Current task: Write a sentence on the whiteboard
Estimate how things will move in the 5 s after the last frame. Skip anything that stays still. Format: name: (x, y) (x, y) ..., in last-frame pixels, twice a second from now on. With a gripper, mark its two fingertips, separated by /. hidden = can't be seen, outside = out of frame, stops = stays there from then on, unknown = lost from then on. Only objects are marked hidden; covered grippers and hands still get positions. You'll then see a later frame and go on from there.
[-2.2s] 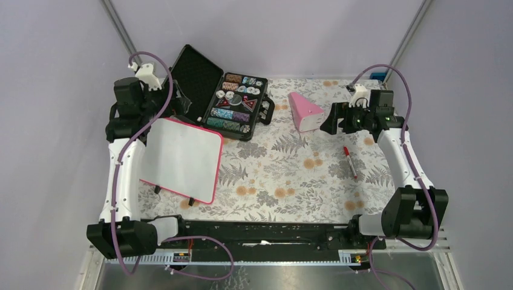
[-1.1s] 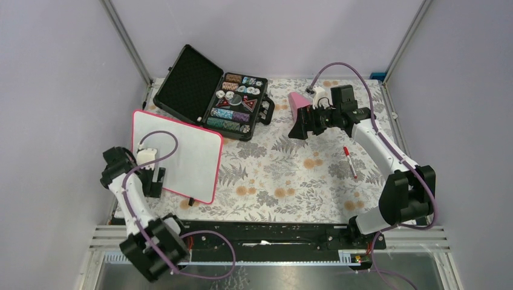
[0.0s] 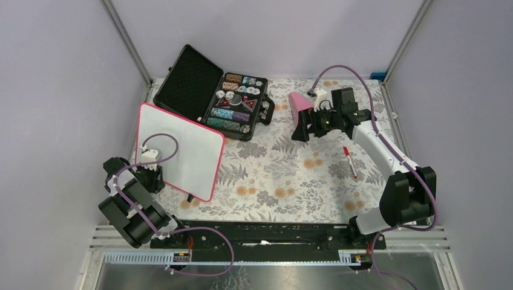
pink-framed whiteboard: (178, 152) (184, 148) (198, 149) (221, 151) (248, 145) (264, 132) (272, 128) stops
robot's left gripper: (158, 183)/(164, 185) (165, 180)/(166, 180) (176, 178)/(177, 179) (193, 175)/(194, 177) (219, 167)/(220, 168) (237, 163)/(238, 163) (247, 162)/(253, 165) (248, 173)/(253, 178) (261, 183)/(261, 183) (277, 181)/(277, 181) (296, 171)/(296, 171)
robot's right gripper: (292, 137)/(307, 130) (294, 136)/(309, 129) (297, 134)/(313, 128) (307, 130)/(323, 126) (318, 127)/(335, 125) (325, 125)/(342, 125) (330, 126)/(347, 126) (340, 123)/(358, 124) (342, 124)/(360, 125) (353, 126)/(371, 128) (358, 131)/(375, 133)

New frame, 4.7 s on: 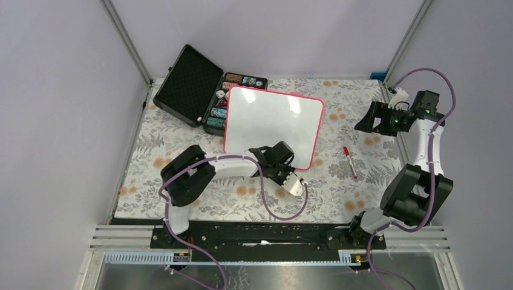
white marker pen: (350, 163) (350, 163) (350, 163) (350, 163) (350, 163) (350, 163) (350, 163) (350, 163) (350, 163) (346, 153) (310, 141)
red marker cap: (346, 151) (346, 151) (346, 151) (346, 151) (346, 151) (346, 151) (346, 151) (346, 151) (346, 151) (340, 141) (300, 129)
robot's left gripper: (285, 175)/(285, 175) (311, 169)/(311, 169) (318, 164)/(317, 171) (293, 157)/(294, 168) (265, 177)/(265, 186) (265, 169)/(264, 178) (285, 164)/(284, 173) (303, 172)/(303, 184) (296, 150)/(301, 164) (275, 126)/(288, 144) (264, 127)/(273, 142)
robot's right gripper: (356, 127)/(373, 129) (359, 133)/(375, 135) (355, 142)/(370, 143) (343, 156)/(357, 155) (327, 162)/(342, 158) (330, 160)/(347, 156) (345, 157)/(362, 155) (349, 164)/(358, 162) (349, 167)/(356, 165) (348, 159)/(348, 159) (306, 149)/(306, 149)

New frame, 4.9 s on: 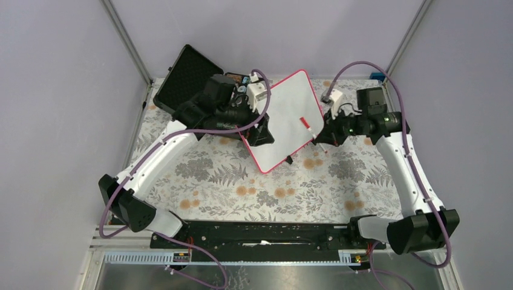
white marker pen: (314, 135) (299, 156) (290, 169) (286, 160) (278, 142) (267, 122) (268, 120) (271, 119) (273, 121) (284, 106) (291, 102)
red marker cap: (305, 123) (287, 146) (277, 161) (270, 152) (260, 137) (248, 121) (249, 120) (252, 119) (254, 121) (243, 119) (215, 128)
robot's left gripper: (264, 123)/(275, 140) (266, 150)/(273, 158) (272, 158)/(275, 161) (274, 161)/(274, 161) (255, 134)/(255, 134) (248, 122)/(248, 123) (249, 120)/(249, 121) (253, 120)/(252, 121) (255, 122)/(255, 123) (252, 123)/(252, 123) (219, 119)/(220, 119)
robot's right gripper: (316, 139)/(316, 139) (295, 165)/(295, 165) (290, 170)/(290, 170) (288, 169)/(289, 167) (279, 143)/(285, 129) (271, 126)/(269, 126) (270, 121)/(268, 121) (267, 121)/(266, 121) (265, 122)/(265, 123) (268, 121)/(268, 121) (294, 100)/(294, 100)

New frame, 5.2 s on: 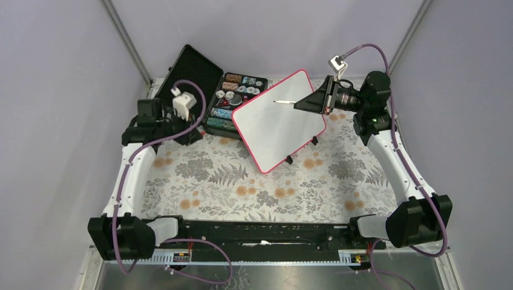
white marker pen: (293, 103) (294, 110) (294, 111) (294, 111) (291, 117) (281, 128) (277, 134) (277, 136) (276, 140) stops
red marker cap: (201, 133) (195, 166) stops
robot's left gripper: (201, 135)/(203, 136) (195, 168)/(196, 169) (192, 169)/(196, 172) (190, 162)/(200, 169) (180, 109)/(195, 116) (250, 118)/(254, 131) (263, 137)/(264, 141) (264, 142)/(264, 143) (263, 146)/(263, 147) stops
robot's right gripper: (294, 105)/(294, 105) (294, 112)/(294, 112) (294, 113)/(294, 112) (294, 113)/(294, 113) (290, 117)/(290, 117) (269, 135)/(269, 135) (269, 137)/(269, 136) (269, 140)/(269, 138) (269, 143)/(270, 141) stops

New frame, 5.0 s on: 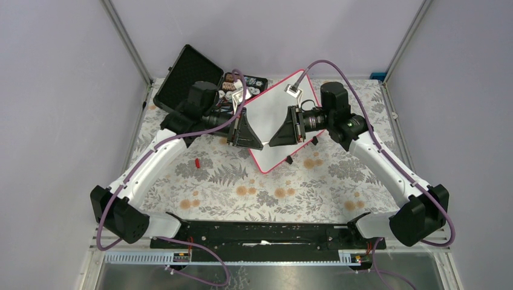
white marker pen: (275, 142) (274, 140) (274, 139) (275, 138) (275, 138) (275, 138) (280, 130) (285, 129) (285, 132) (287, 132) (291, 128)
robot's left gripper: (264, 147)/(264, 147) (264, 146)/(264, 147) (263, 144)/(263, 144) (262, 142)/(262, 142) (262, 142)/(262, 143) (263, 144)/(263, 145) (229, 113)/(233, 116) (211, 127)/(219, 126) (221, 130)/(229, 131) (232, 133)/(238, 134) (245, 133)/(246, 133)
robot's right gripper: (267, 145)/(268, 143) (267, 142)/(267, 141) (266, 142)/(267, 139) (266, 141)/(267, 139) (266, 141)/(267, 139) (267, 141)/(267, 140) (277, 128)/(278, 127) (281, 132)/(282, 131) (280, 135)/(281, 133) (280, 134)/(281, 133) (289, 128)/(290, 127)

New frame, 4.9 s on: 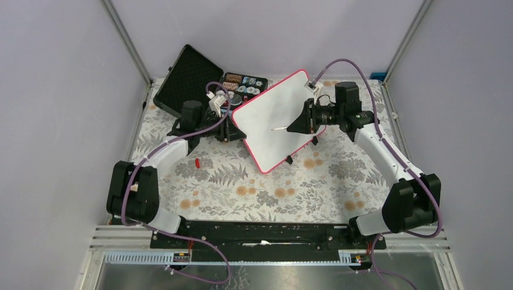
white marker pen: (290, 127) (294, 128) (291, 124) (282, 117) (277, 114) (272, 113) (268, 107) (268, 105) (268, 103) (268, 104) (271, 109)
robot's left gripper: (243, 135)/(246, 135) (248, 127)/(248, 127) (250, 121)/(250, 121) (246, 125)/(249, 126) (248, 122)/(249, 122) stops
robot's right gripper: (287, 128)/(288, 127) (293, 128)/(294, 127) (293, 126)/(294, 125) (280, 115)/(281, 113) (272, 111)/(273, 109) (261, 110)/(263, 108) (256, 104)/(258, 101) (255, 104)/(257, 102) (258, 100)/(259, 98) (257, 101)/(259, 99) (262, 109)/(263, 106)

